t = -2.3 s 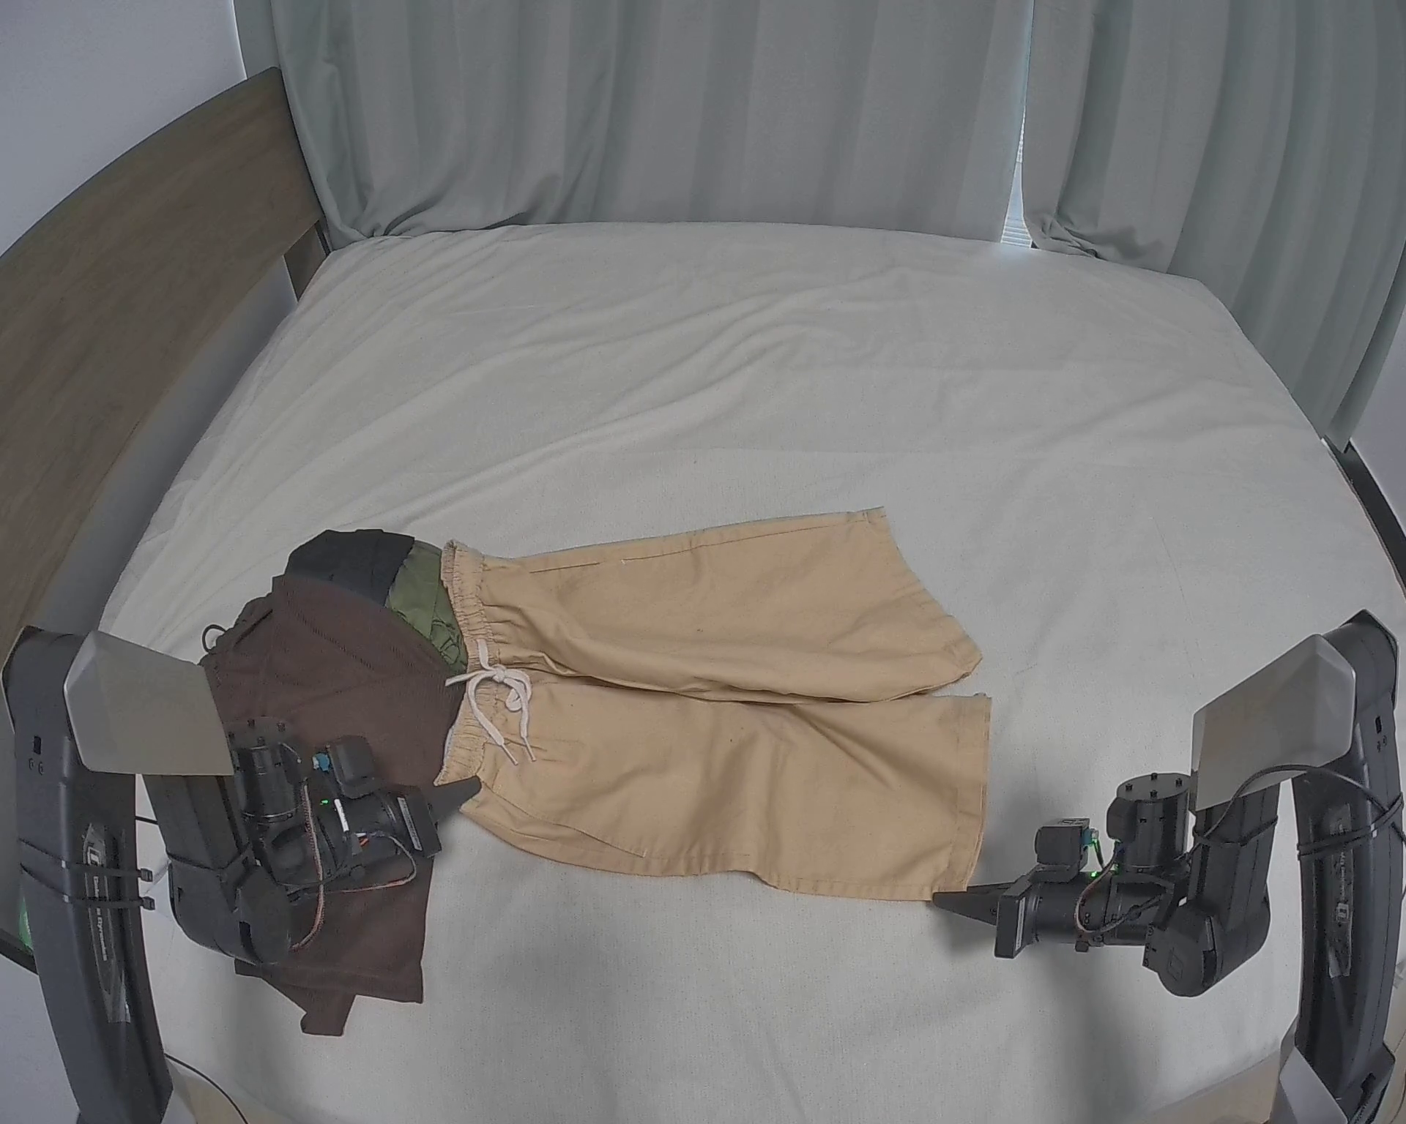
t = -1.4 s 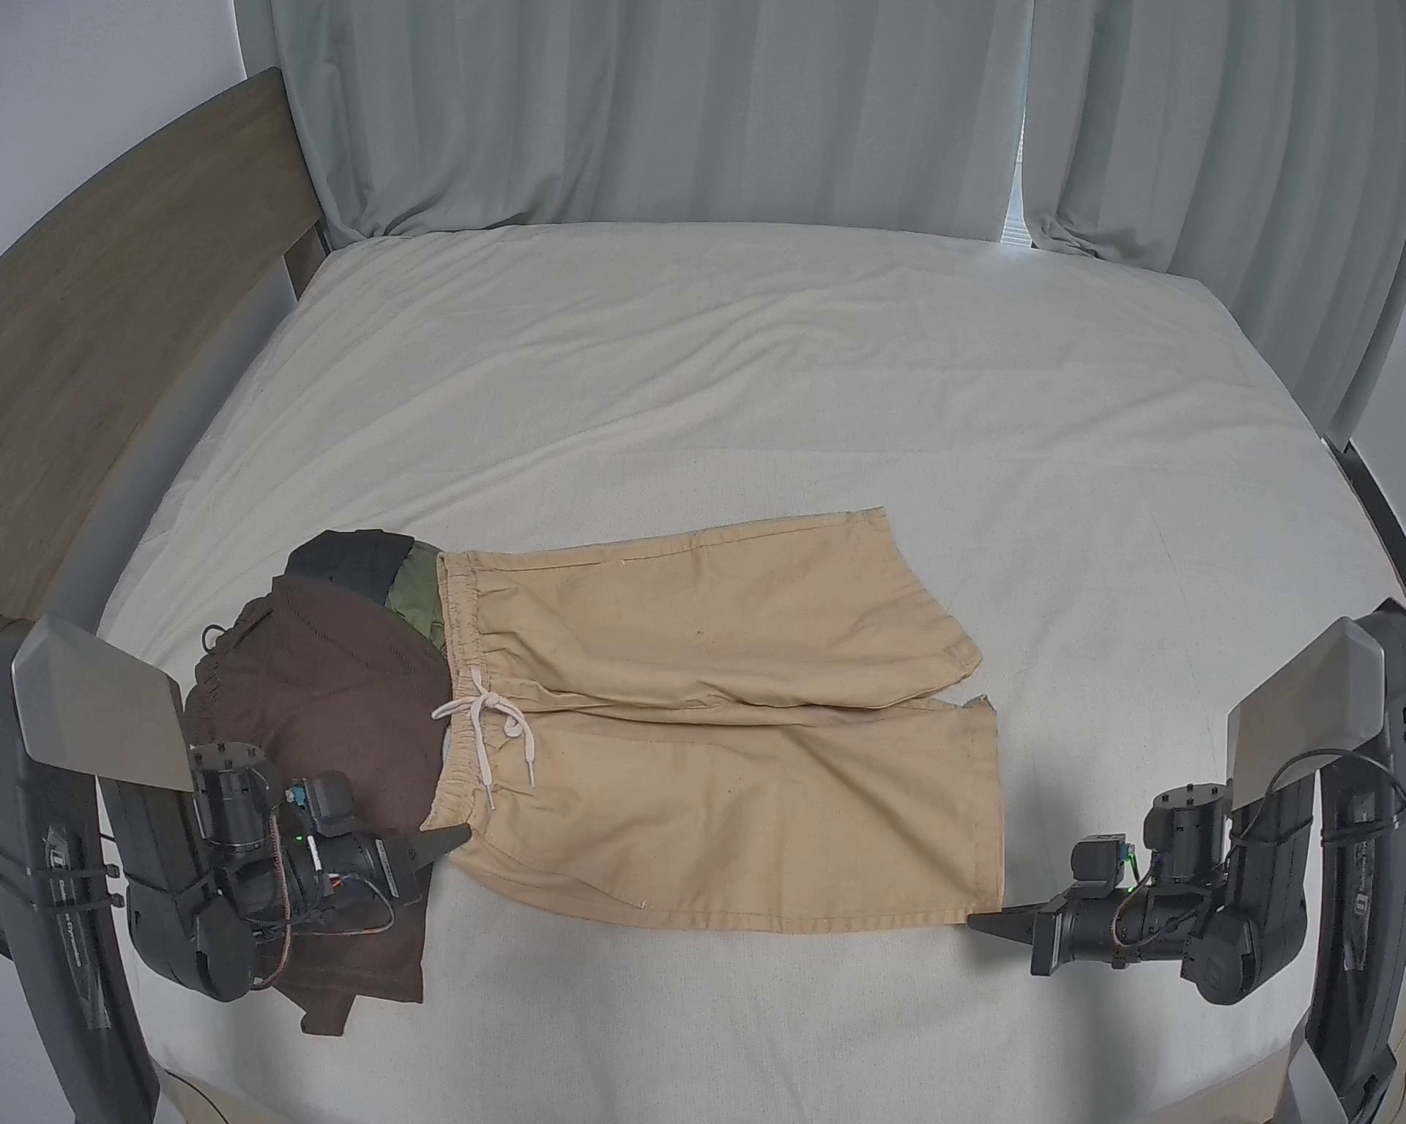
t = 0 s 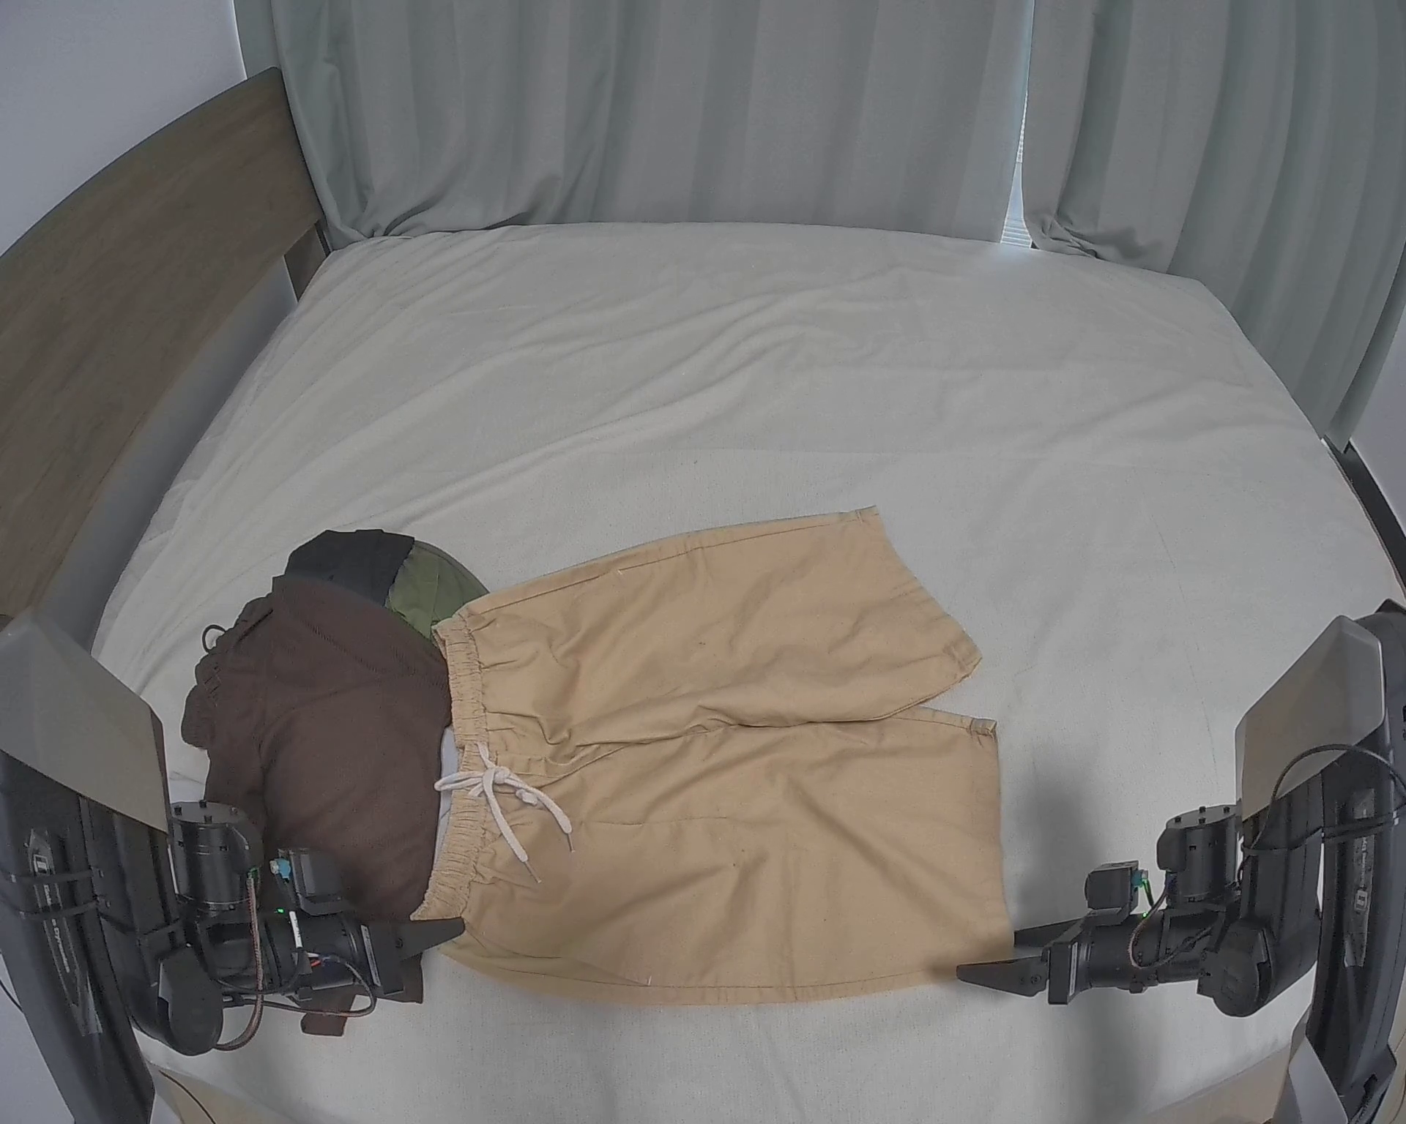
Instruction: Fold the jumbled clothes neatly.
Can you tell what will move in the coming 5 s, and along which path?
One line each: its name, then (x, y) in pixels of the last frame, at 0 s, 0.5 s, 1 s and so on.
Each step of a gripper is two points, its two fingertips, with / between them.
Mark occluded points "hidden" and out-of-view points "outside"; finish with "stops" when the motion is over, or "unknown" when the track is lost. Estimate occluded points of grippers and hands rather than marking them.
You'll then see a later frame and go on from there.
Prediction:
tan drawstring shorts: (721, 766) (722, 769) (722, 774) (715, 773) (711, 751) (707, 718) (710, 700) (714, 680) (720, 665) (723, 654) (722, 644)
robot's left gripper: (454, 923)/(459, 925) (455, 921)/(460, 922) (433, 916)/(437, 919) (415, 923)/(419, 926) (414, 848)/(417, 850) (416, 793)/(420, 795) (427, 772)/(431, 773) (431, 748)/(435, 748) (423, 721)/(427, 721) (411, 694)/(416, 693) (403, 669)/(408, 667)
robot's right gripper: (961, 966)/(1014, 934) (980, 957)/(990, 951) (989, 980)/(993, 978) (993, 972)/(995, 970) (1007, 886)/(1010, 884) (1007, 790)/(1009, 788) (997, 711)/(1000, 710) (999, 643)/(1002, 642) (990, 586)/(992, 586) (979, 535)/(981, 535) (960, 488)/(962, 489)

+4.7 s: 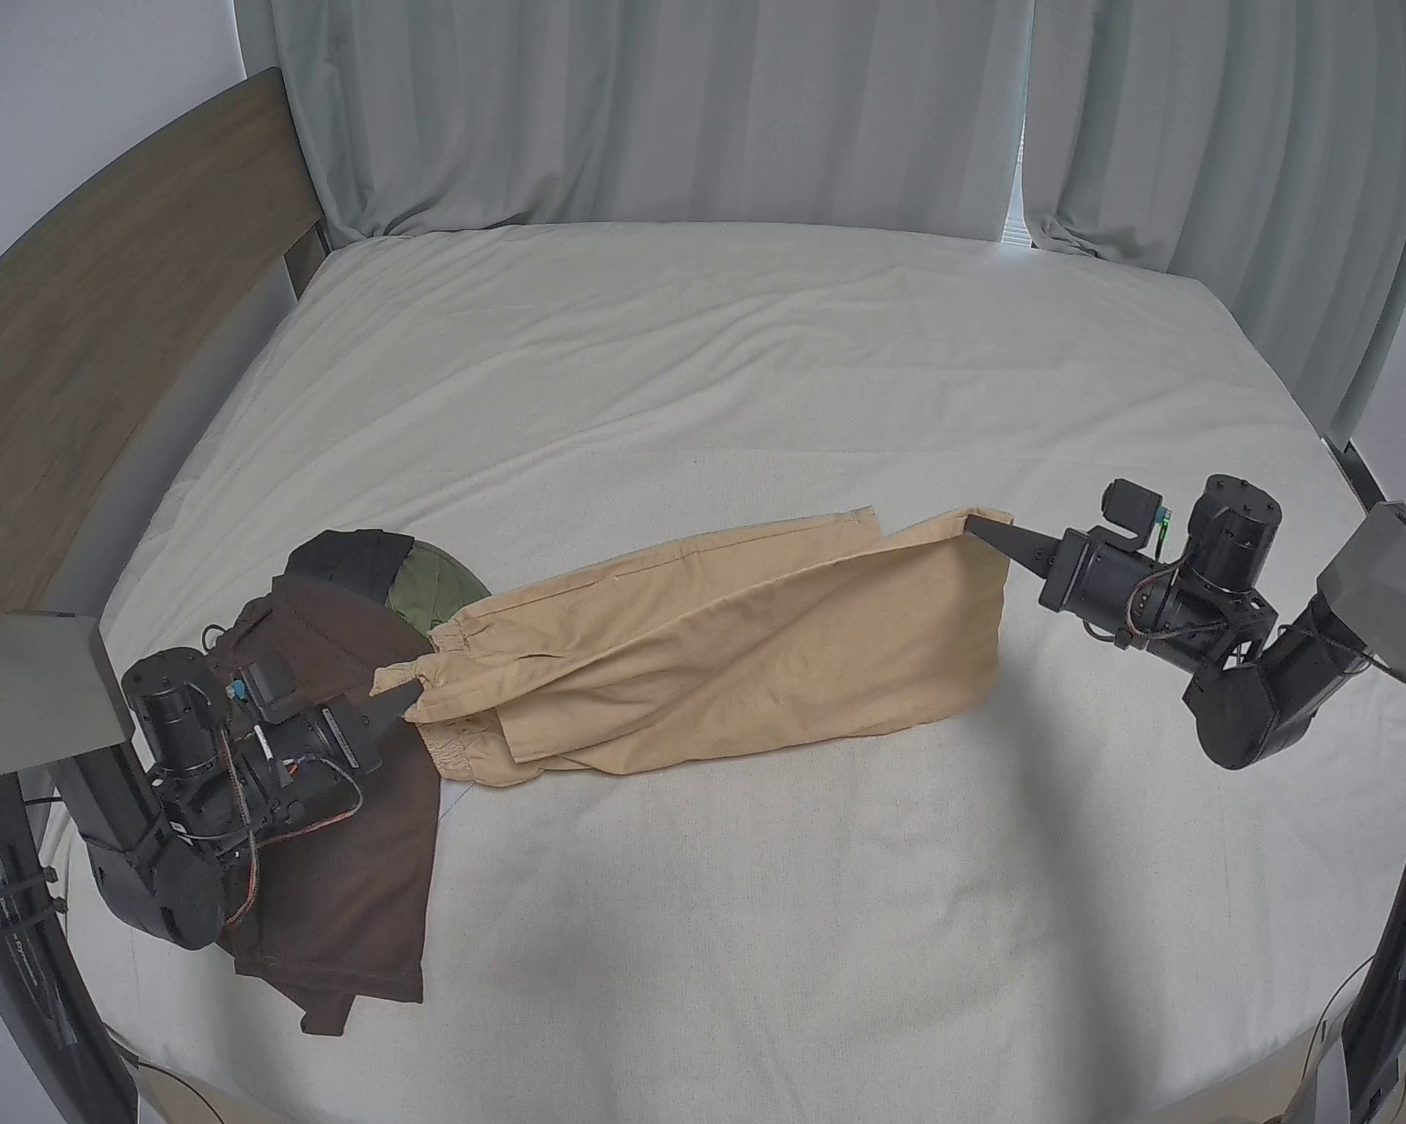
robot's left gripper: (408, 684)/(413, 682) (403, 665)/(408, 664) (407, 644)/(411, 642) (424, 626)/(428, 624) (432, 624)/(436, 622) (423, 629)/(451, 615) (398, 622)/(450, 594) (394, 619)/(447, 593) (399, 661)/(463, 682) (401, 683)/(467, 717) (399, 683)/(465, 715)
robot's right gripper: (972, 514)/(974, 514) (953, 484)/(956, 484) (934, 463)/(936, 464) (916, 469)/(919, 470) (912, 473)/(915, 474) (904, 474)/(912, 476) (883, 450)/(935, 469) (907, 512)/(962, 532) (919, 593)/(977, 607) (909, 650)/(970, 663) (885, 685)/(948, 703)

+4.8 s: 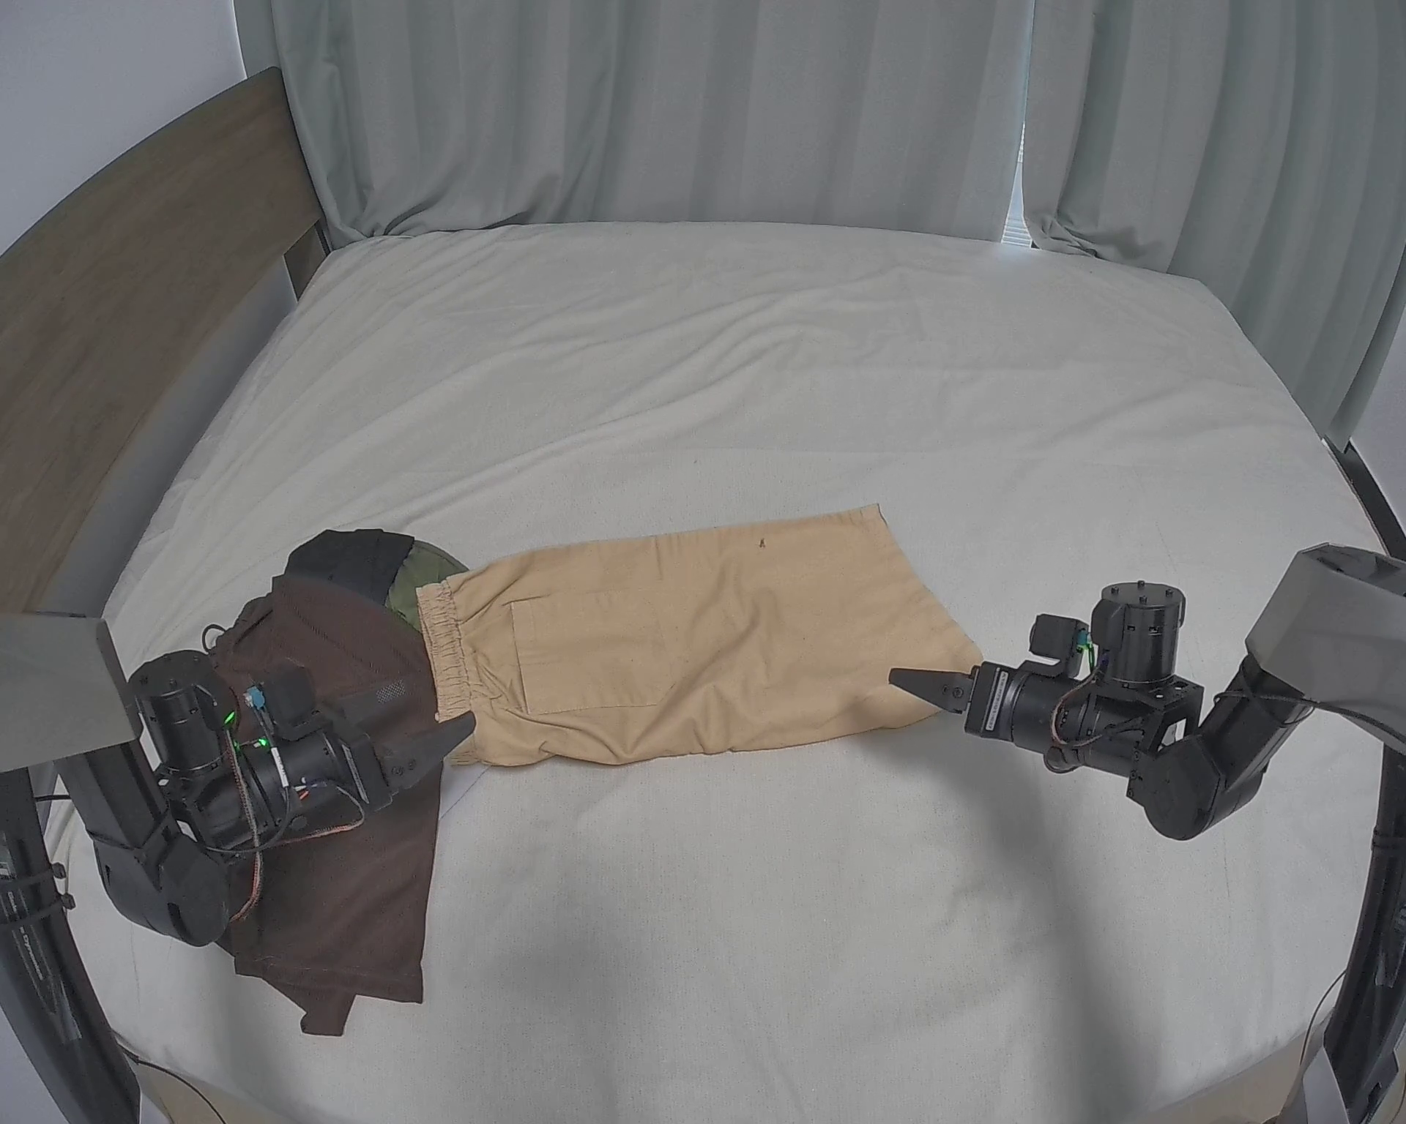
tan drawstring shorts: (696, 641) (696, 641) (696, 641) (696, 641) (696, 641) (700, 646) (729, 684) (758, 722) (783, 755) (793, 769) (793, 771)
robot's right gripper: (895, 670)/(958, 684) (866, 689)/(926, 713) (843, 701)/(903, 724) (801, 681)/(860, 712) (795, 681)/(847, 708) (822, 709)/(826, 711) (856, 740)/(860, 741) (914, 820)/(919, 820) (936, 847)/(947, 848) (906, 908)/(979, 901) (878, 874)/(948, 855)

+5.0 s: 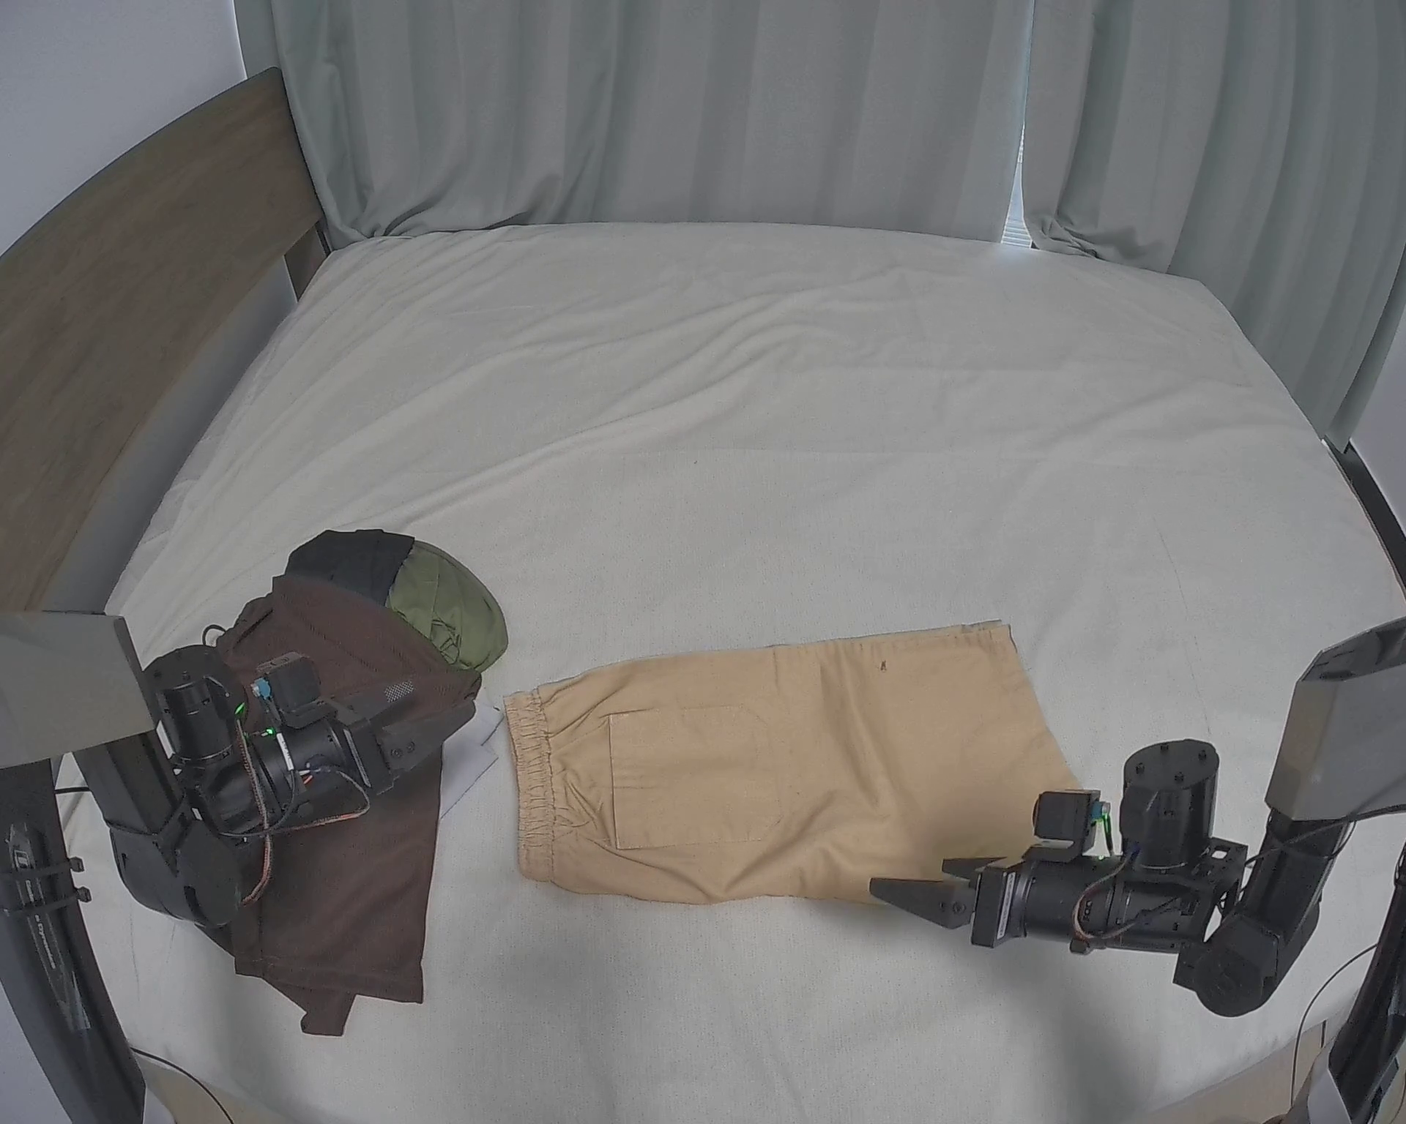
robot's left gripper: (408, 682)/(466, 705) (416, 691)/(473, 715) (426, 699)/(484, 724) (431, 709)/(488, 733) (454, 743)/(508, 756) (477, 787)/(531, 795) (505, 835)/(563, 842) (546, 855)/(602, 852) (561, 837)/(616, 824) (558, 809)/(615, 792) (577, 802)/(583, 799)
robot's right gripper: (878, 874)/(948, 855) (929, 802)/(985, 799) (934, 844)/(992, 842) (937, 848)/(994, 847) (938, 802)/(995, 796) stops

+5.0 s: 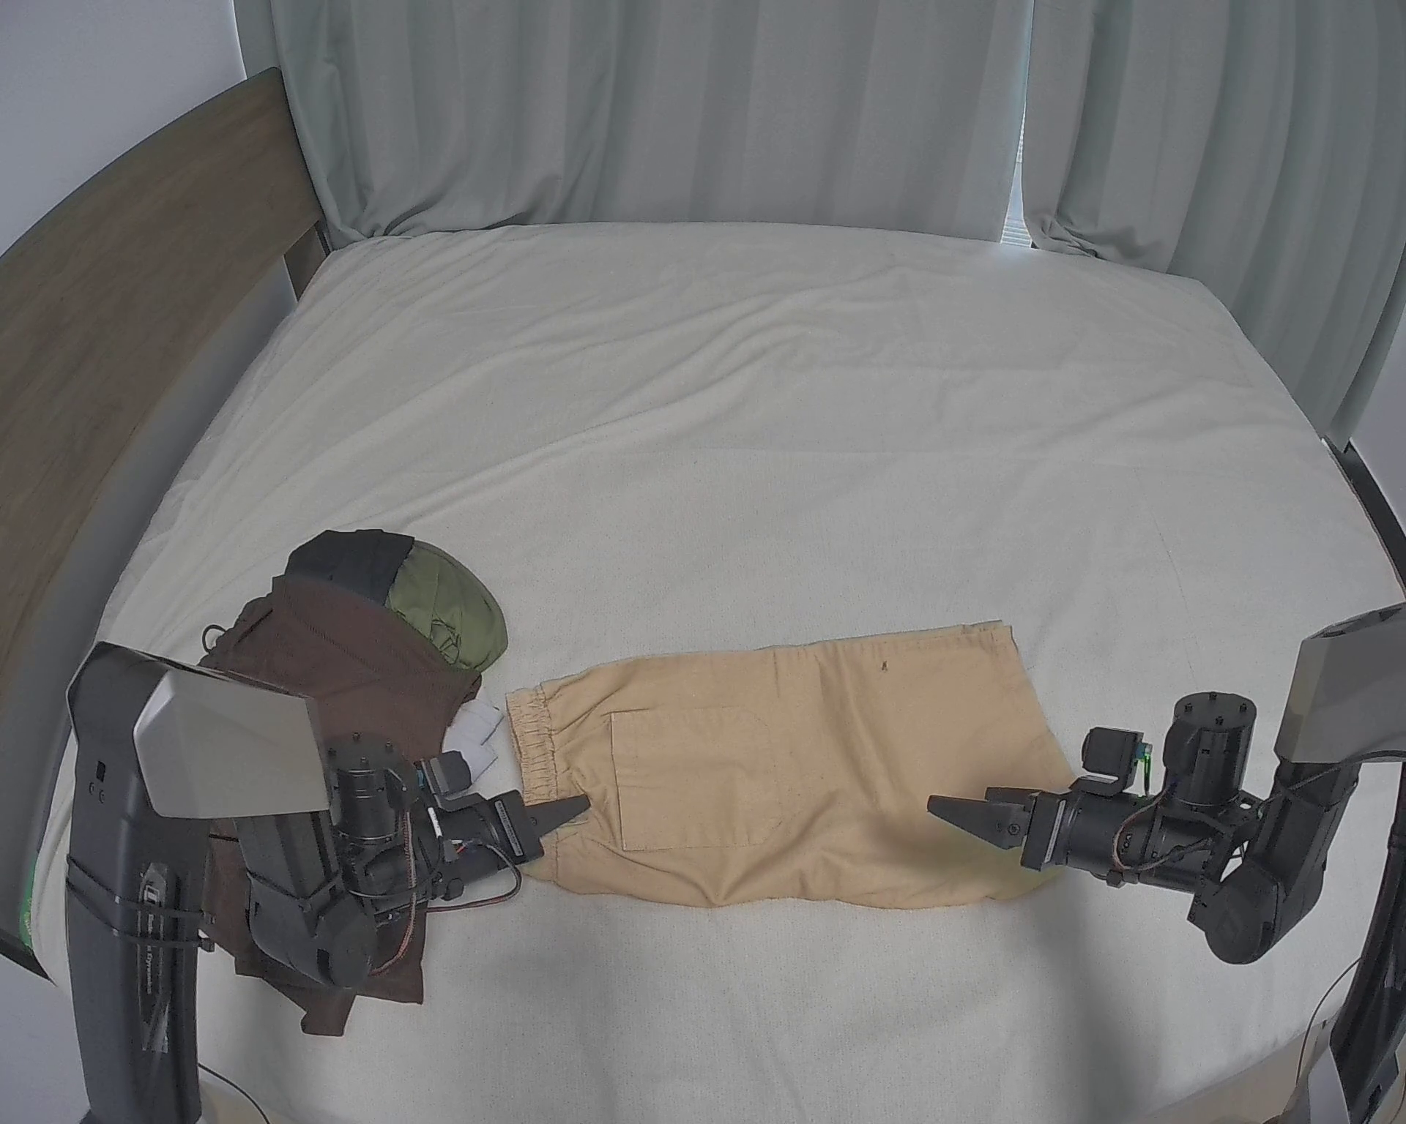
tan drawstring shorts: (793, 771) (782, 771) (753, 775) (727, 782) (694, 786) (661, 790) (675, 794) (709, 791) (734, 790) (757, 790) (775, 791)
robot's left gripper: (577, 802)/(583, 799) (559, 786)/(566, 784) (521, 783)/(529, 782) (490, 779)/(497, 778) (453, 775)/(460, 774) (412, 772)/(417, 771) (447, 762)/(453, 761) (535, 740)/(543, 740) (615, 723)/(623, 723) (685, 737)/(693, 737) (722, 748)/(730, 748)
robot's right gripper: (934, 796)/(991, 787) (929, 806)/(986, 796) (923, 812)/(980, 801) (912, 822)/(969, 808) (901, 830)/(960, 813) (896, 834)/(955, 815) (902, 823)/(961, 804) (909, 810)/(967, 790) (917, 797)/(973, 778) (931, 778)/(986, 763) (951, 751)/(1005, 741)

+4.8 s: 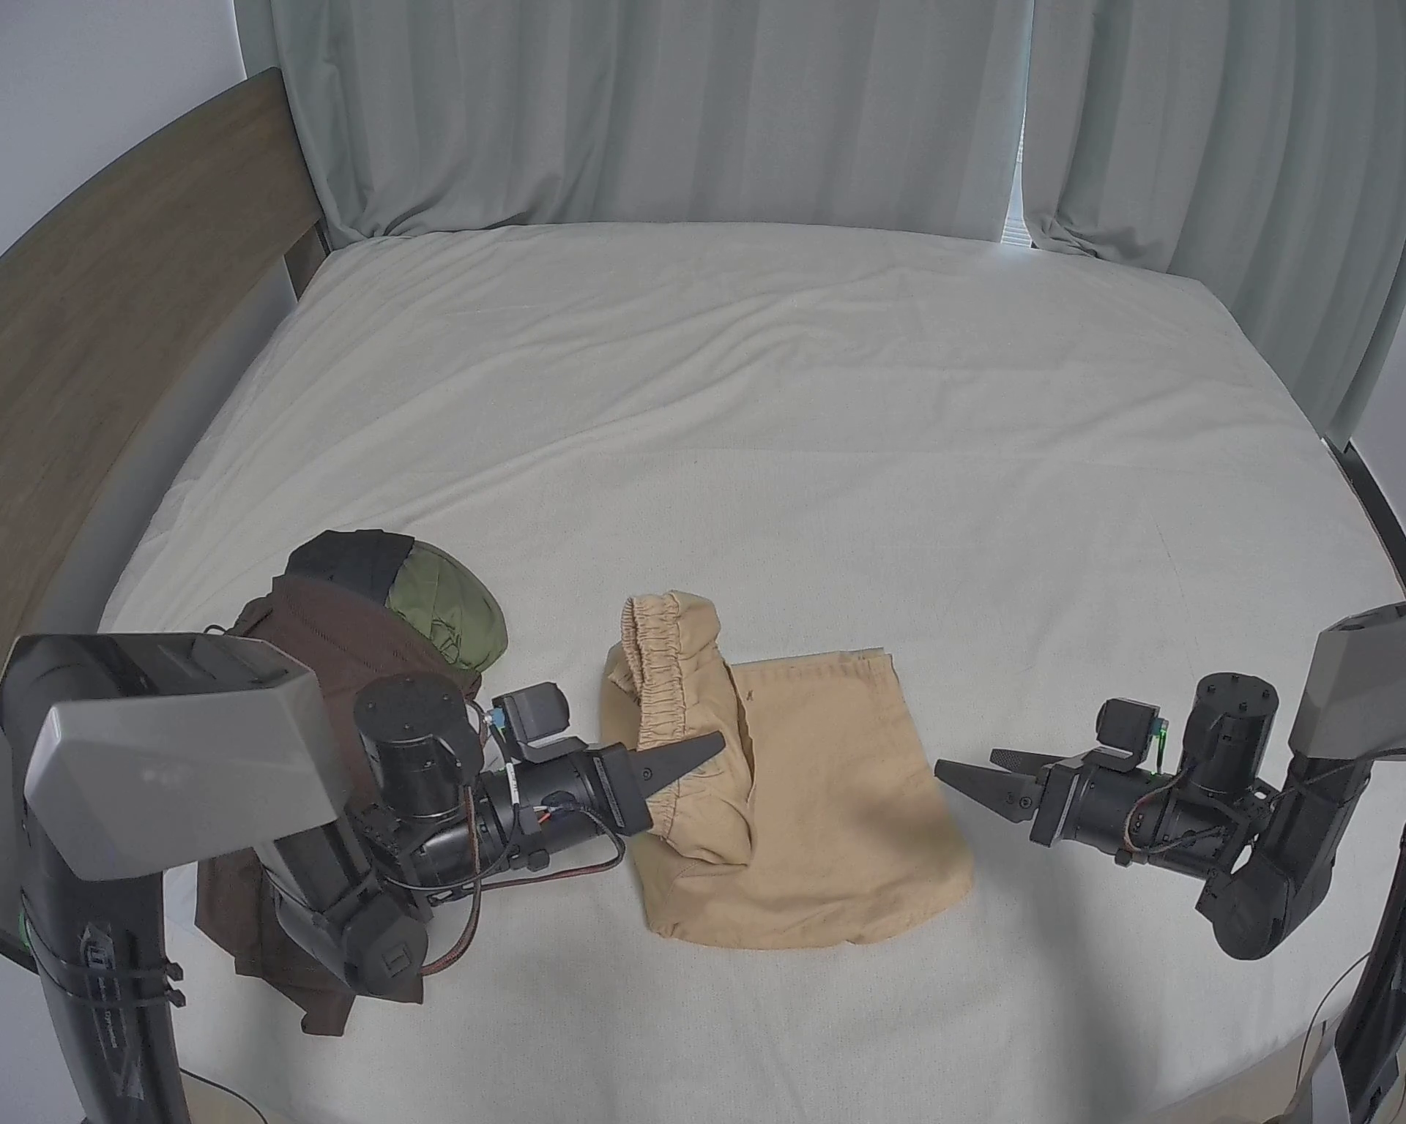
tan drawstring shorts: (771, 790) (782, 793) (793, 795) (800, 799) (806, 801) stops
robot's left gripper: (711, 740)/(719, 739) (739, 750)/(748, 750) (790, 765)/(798, 765) (798, 787)/(806, 786) (761, 782)/(830, 776) (678, 721)/(746, 713) (482, 602)/(526, 592) (365, 616)/(430, 659) (364, 694)/(442, 756) (375, 711)/(454, 785) (378, 713)/(456, 786)
robot's right gripper: (942, 761)/(997, 749) (958, 733)/(1011, 727) (965, 711)/(1016, 709) (969, 701)/(1020, 700) (966, 693)/(1017, 693) (960, 703)/(1012, 700) (954, 713)/(1006, 708) (955, 747)/(1009, 739) (930, 846)/(988, 841) (911, 866)/(970, 863) (875, 855)/(934, 858)

